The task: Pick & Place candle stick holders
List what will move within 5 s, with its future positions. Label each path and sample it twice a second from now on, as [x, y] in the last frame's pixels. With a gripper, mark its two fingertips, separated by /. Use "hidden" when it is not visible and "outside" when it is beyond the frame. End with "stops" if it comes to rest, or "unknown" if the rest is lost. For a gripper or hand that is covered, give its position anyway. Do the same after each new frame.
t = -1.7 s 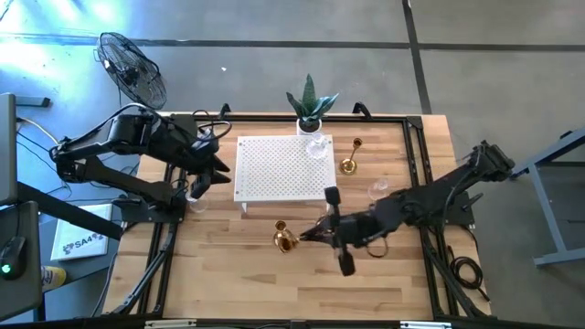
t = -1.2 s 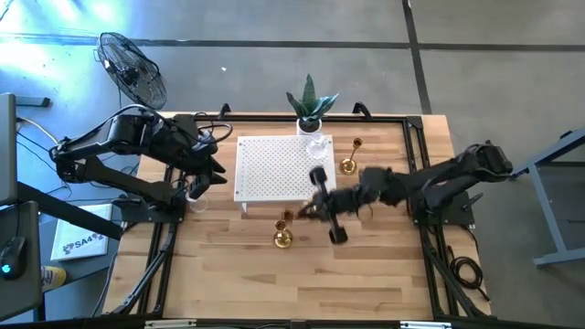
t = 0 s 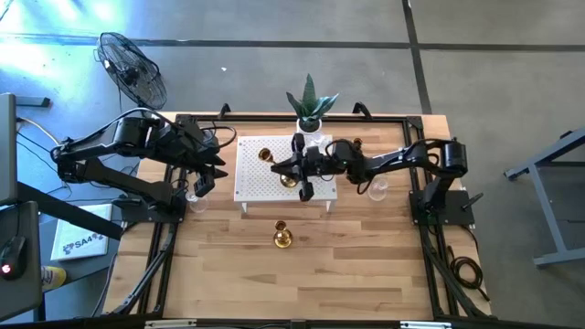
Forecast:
robot's left gripper: [224, 164]/[227, 174] [226, 162]/[229, 172] [251, 172]/[251, 183] [262, 175]/[260, 186] [268, 166]/[268, 177] [269, 160]/[270, 171] [273, 154]/[275, 165] [276, 157]/[278, 167] [277, 163]/[278, 164] stops
robot's right gripper: [272, 168]/[272, 168] [270, 166]/[270, 165] [271, 167]/[271, 167] [271, 165]/[271, 165] [271, 167]/[271, 167] [271, 168]/[271, 168] [271, 171]/[271, 171] [271, 171]/[271, 171] [271, 172]/[271, 172] [271, 176]/[270, 171] [273, 184]/[272, 169]

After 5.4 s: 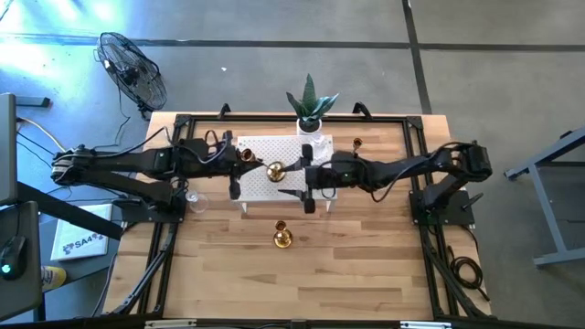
tall brass candlestick holder: [263, 164] [250, 143] [249, 129] [253, 136] [254, 139] stops
robot's left gripper: [263, 161]/[263, 162] [247, 140]/[248, 140] [246, 123]/[246, 123] [254, 131]/[254, 131] [255, 137]/[256, 139] [255, 136]/[256, 139] [255, 137]/[256, 140] [252, 131]/[256, 140] [238, 134]/[242, 146] [228, 150]/[231, 161] [211, 167]/[214, 177]
robot's right gripper: [278, 189]/[278, 172] [283, 206]/[282, 188] [288, 226]/[285, 208] [290, 228]/[287, 211] [290, 227]/[288, 209] [291, 230]/[288, 213] [291, 232]/[288, 215] [291, 232]/[288, 215] [291, 232]/[288, 215] [310, 220]/[309, 202] [362, 207]/[364, 190]

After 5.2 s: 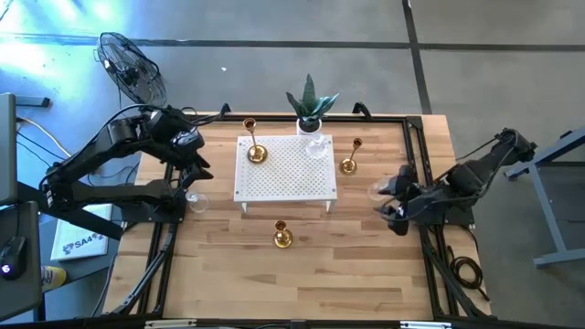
clear glass candle holder: [378, 189] [378, 189] [378, 189] [378, 189] hidden hidden hidden hidden hidden [360, 177] hidden
robot's left gripper: [209, 167]/[212, 177] [212, 163]/[216, 173] [213, 166]/[217, 177] [209, 168]/[213, 179] [205, 171]/[209, 181] [205, 171]/[209, 181] [202, 167]/[208, 177] [202, 167]/[207, 177] [197, 170]/[201, 180] [211, 167]/[209, 180] [214, 177]/[208, 190]
robot's right gripper: [374, 209]/[378, 194] [384, 185]/[396, 178] [376, 193]/[388, 185] [379, 194]/[391, 186] [376, 191]/[387, 183] [374, 192]/[385, 185] [382, 188]/[383, 187] [380, 190]/[381, 189] [384, 189]/[385, 188] [370, 176]/[371, 175] [340, 173]/[340, 171]

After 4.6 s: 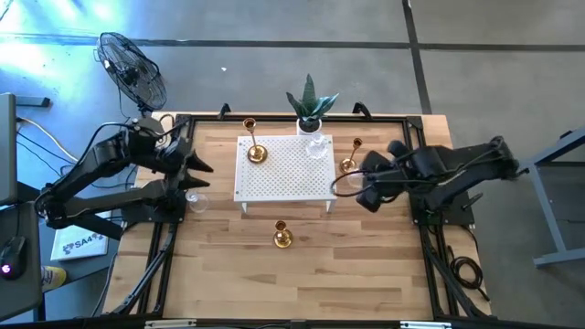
clear glass candle holder: [360, 177] hidden hidden hidden hidden hidden hidden hidden hidden [316, 170] [316, 170]
robot's left gripper: [213, 172]/[210, 185] [213, 177]/[207, 191] [213, 178]/[207, 191] [213, 179]/[206, 192] [212, 180]/[206, 193] [211, 182]/[205, 195] [210, 183]/[204, 196] [209, 185]/[203, 197] stops
robot's right gripper: [367, 173]/[368, 172] [336, 172]/[336, 171] [327, 170]/[328, 169] [322, 172]/[323, 171] [321, 169]/[321, 168] [320, 169]/[321, 167] [316, 171]/[318, 166] [315, 171]/[319, 161] [315, 176]/[319, 164] [321, 173]/[325, 160] [363, 180]/[368, 168]

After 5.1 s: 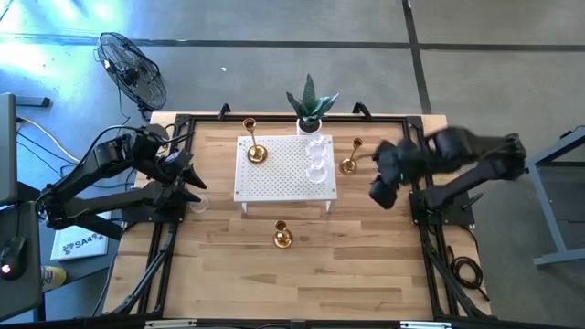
robot's right gripper: [371, 183]/[377, 172] [359, 182]/[368, 174] [360, 173]/[369, 166] [359, 172]/[368, 165] [355, 165]/[363, 158] [351, 163]/[358, 156] [351, 159]/[358, 152] [343, 154]/[350, 146] [342, 152]/[349, 145] [343, 154]/[349, 148] [347, 150]/[348, 150]

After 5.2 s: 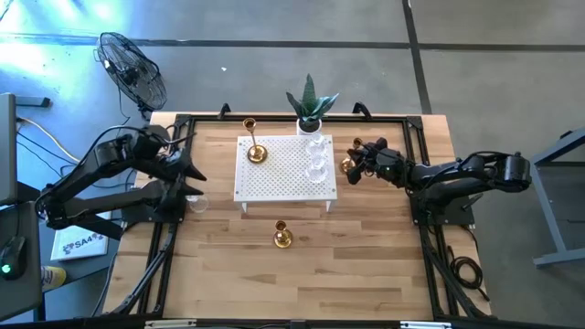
medium brass candlestick holder: [351, 156] [357, 150] [374, 146] [375, 148] [349, 170] [322, 199] [301, 212] [299, 212] stops
robot's left gripper: [207, 180]/[203, 193] [211, 185]/[203, 198] [213, 179]/[203, 194] [210, 177]/[199, 193] [219, 189]/[204, 205] [269, 201]/[258, 217] [289, 213]/[280, 229] [295, 207]/[288, 223] [300, 206]/[293, 223] [301, 205]/[294, 223] [306, 209]/[299, 226]
robot's right gripper: [347, 151]/[347, 151] [353, 145]/[353, 145] [373, 139]/[373, 139] [372, 142]/[372, 141] [337, 174]/[337, 174] [308, 209]/[308, 209] [295, 212]/[295, 212] [293, 213]/[293, 212] stops

